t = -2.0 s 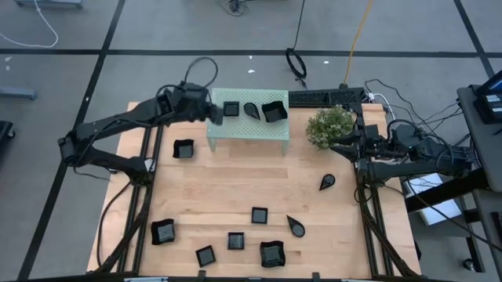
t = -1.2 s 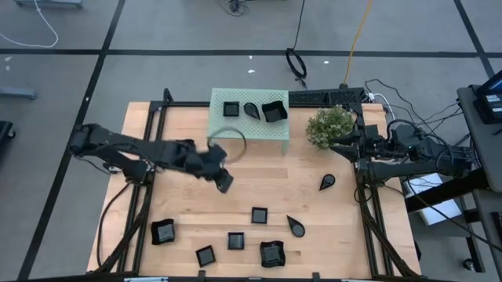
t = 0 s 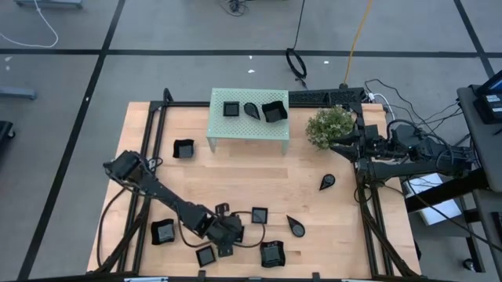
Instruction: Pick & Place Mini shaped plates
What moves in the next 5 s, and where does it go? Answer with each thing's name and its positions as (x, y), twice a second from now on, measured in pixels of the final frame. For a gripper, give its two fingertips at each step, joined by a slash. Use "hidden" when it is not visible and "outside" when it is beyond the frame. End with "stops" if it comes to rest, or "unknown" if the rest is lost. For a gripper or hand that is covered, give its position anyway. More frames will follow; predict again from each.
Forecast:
small black square plate: (236, 240) (236, 240) (235, 239) (235, 237) (235, 235) (236, 195) (235, 128) (226, 101) (231, 103) stops
robot's left gripper: (237, 229)/(237, 235) (241, 221)/(242, 227) (239, 224)/(239, 230) (238, 224)/(238, 231) (236, 226)/(237, 230) (243, 204)/(243, 205) (232, 123)/(232, 123) (219, 98)/(220, 98) (225, 102)/(226, 101) stops

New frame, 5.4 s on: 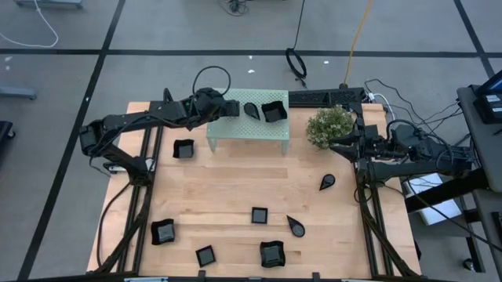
small black square plate: (206, 256) (206, 256) (206, 256) (206, 256) (206, 256) (206, 256) (205, 257) (212, 242) (228, 196) (233, 136) (234, 101)
robot's left gripper: (224, 105)/(227, 105) (221, 103)/(227, 102) (217, 149)/(223, 152) (205, 184)/(209, 190) (200, 221)/(201, 228) (205, 243)/(205, 252) (205, 248)/(205, 255) (208, 252)/(208, 252) (231, 177)/(231, 178) (226, 107)/(226, 108) (231, 101)/(231, 101)

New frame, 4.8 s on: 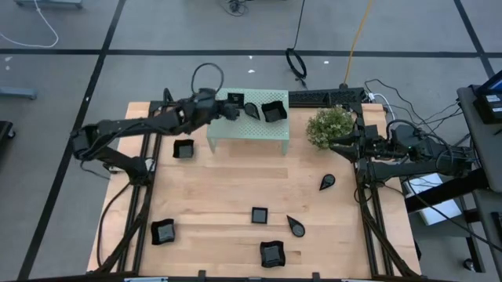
robot's left gripper: (231, 100)/(231, 100) (227, 103)/(227, 102) (225, 104)/(225, 104) (226, 105)/(226, 105) (226, 104)/(226, 104) (226, 105)/(227, 105) (226, 103)/(228, 103) (226, 96)/(232, 97) (218, 137)/(223, 141) (185, 191)/(190, 197) (167, 211)/(175, 214)

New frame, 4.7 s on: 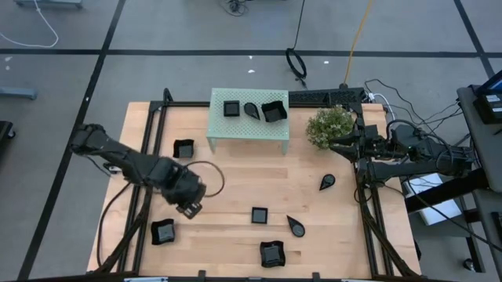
black wavy-edged plate: (163, 232) (163, 232) (163, 232) (182, 221) (186, 217) (186, 216) (186, 215) (193, 206) (221, 182) (251, 165) (260, 167)
robot's left gripper: (177, 203)/(183, 208) (164, 225)/(172, 226) (166, 227)/(174, 228) (176, 219)/(183, 220) (192, 211)/(196, 216) (184, 226)/(182, 234) (184, 223)/(181, 231) (186, 221)/(186, 222) (213, 188)/(213, 188) (248, 170)/(248, 170) (257, 173)/(257, 173)

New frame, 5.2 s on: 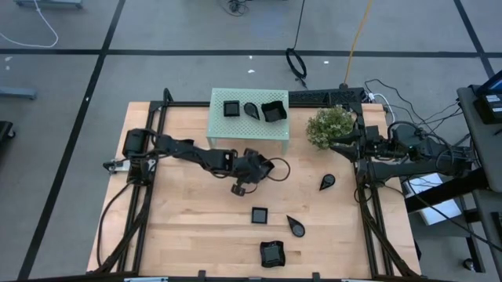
robot's left gripper: (256, 174)/(256, 176) (258, 164)/(258, 170) (249, 150)/(250, 156) (239, 145)/(240, 151) (238, 145)/(239, 151) (234, 147)/(235, 153) (223, 145)/(223, 151) (223, 148)/(222, 155) stops
robot's right gripper: (330, 146)/(330, 141) (334, 135)/(333, 130) (337, 132)/(334, 127) (318, 127)/(316, 125) (291, 134)/(291, 131) (275, 137)/(275, 135) (269, 139)/(269, 136) (264, 139)/(265, 136) (248, 160)/(249, 155) (253, 173)/(255, 167) (252, 177)/(255, 168)

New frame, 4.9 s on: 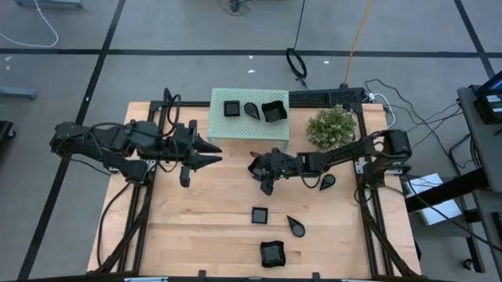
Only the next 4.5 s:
black wavy-edged plate: (261, 167) (261, 167) (258, 172) (256, 166) (261, 136) (267, 103) (271, 106) (274, 109) stops
robot's left gripper: (223, 150)/(222, 157) (223, 150)/(222, 157) (223, 150)/(222, 157) (223, 150)/(222, 157) (223, 145)/(223, 152) (223, 134)/(224, 141) (223, 130)/(224, 138) (221, 123)/(223, 130) (211, 107)/(215, 113) (191, 141)/(193, 146)
robot's right gripper: (253, 177)/(256, 168) (253, 180)/(255, 172) (255, 181)/(255, 180) (253, 180)/(253, 180) (273, 117)/(273, 117) (265, 113)/(265, 113) (276, 117)/(276, 117) (277, 118)/(277, 117) (274, 115)/(275, 108) (290, 98)/(293, 90)

